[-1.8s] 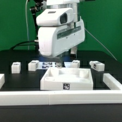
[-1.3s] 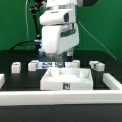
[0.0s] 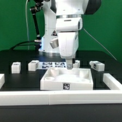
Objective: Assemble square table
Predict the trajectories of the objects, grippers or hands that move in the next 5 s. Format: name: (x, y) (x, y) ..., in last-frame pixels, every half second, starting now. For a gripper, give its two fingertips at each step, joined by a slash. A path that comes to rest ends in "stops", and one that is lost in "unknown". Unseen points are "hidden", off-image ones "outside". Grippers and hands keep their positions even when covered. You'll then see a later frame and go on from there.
white square tabletop: (67, 79) (67, 79) (67, 79) (67, 79) (68, 79) (69, 80) (71, 80) (73, 81) (78, 82) (85, 84) (87, 85)
gripper: (70, 68)/(72, 64) (71, 69)/(73, 65) (72, 73)/(73, 68) (71, 77)/(72, 71) (71, 74)/(72, 73) (71, 74)/(71, 73) (72, 75)/(71, 74) (72, 75)/(71, 74) (77, 76)/(77, 76) (83, 78)/(82, 77) (84, 79)/(83, 78)

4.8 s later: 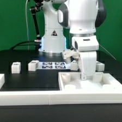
gripper: (83, 79)/(83, 78) (84, 80)/(82, 76) (81, 70)/(83, 65) (88, 66)/(91, 62) (85, 66)/(94, 62) (88, 65)/(102, 62) (98, 64)/(111, 61) (97, 64)/(110, 62) (97, 62)/(110, 60) (95, 64)/(109, 62) (95, 68)/(108, 65)

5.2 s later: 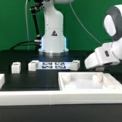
white table leg with tags: (97, 66) (97, 66) (98, 66) (98, 65) (95, 59) (92, 53) (91, 51) (89, 53) (89, 56) (93, 57) (97, 59)
gripper: (95, 68)/(108, 66) (95, 69)/(108, 67) (98, 68)/(105, 67) (98, 66)/(104, 65) (93, 54)/(99, 53) (92, 54)/(98, 53) (90, 49)/(97, 48) (88, 50)/(95, 49) (86, 50)/(94, 49) (97, 54)/(105, 52) (96, 55)/(104, 53)

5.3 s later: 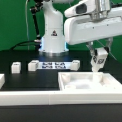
white table leg with tags: (99, 59) (100, 61) (100, 63) (102, 63) (102, 65) (110, 68) (111, 71) (110, 72) (110, 73) (110, 75) (110, 75)
gripper: (96, 55)/(105, 53) (94, 56)/(102, 55) (97, 56)/(106, 55) (101, 54)/(110, 53) (97, 55)/(106, 55) (105, 57)/(114, 57) (108, 61)/(117, 60) (107, 63)/(116, 62) (106, 65)/(115, 64) (107, 66)/(115, 65) (101, 67)/(120, 65)

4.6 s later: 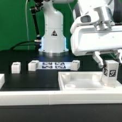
gripper: (106, 66)/(116, 65) (101, 67)/(120, 65) (101, 62)/(120, 60) (102, 63)/(121, 60) (100, 65)/(119, 60) (99, 66)/(118, 61) (100, 68)/(119, 64) (99, 68)/(118, 63) (105, 66)/(114, 64) (105, 66)/(114, 65) (104, 66)/(115, 66)

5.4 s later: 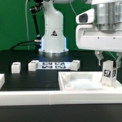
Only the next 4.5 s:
gripper: (105, 65)/(115, 67) (104, 65)/(116, 67) (100, 66)/outside (100, 68)/outside (102, 69)/(121, 65) (104, 69)/(119, 65) (108, 68)/(115, 66) (105, 68)/(115, 67) (104, 68)/(115, 68) (105, 68)/(114, 69)

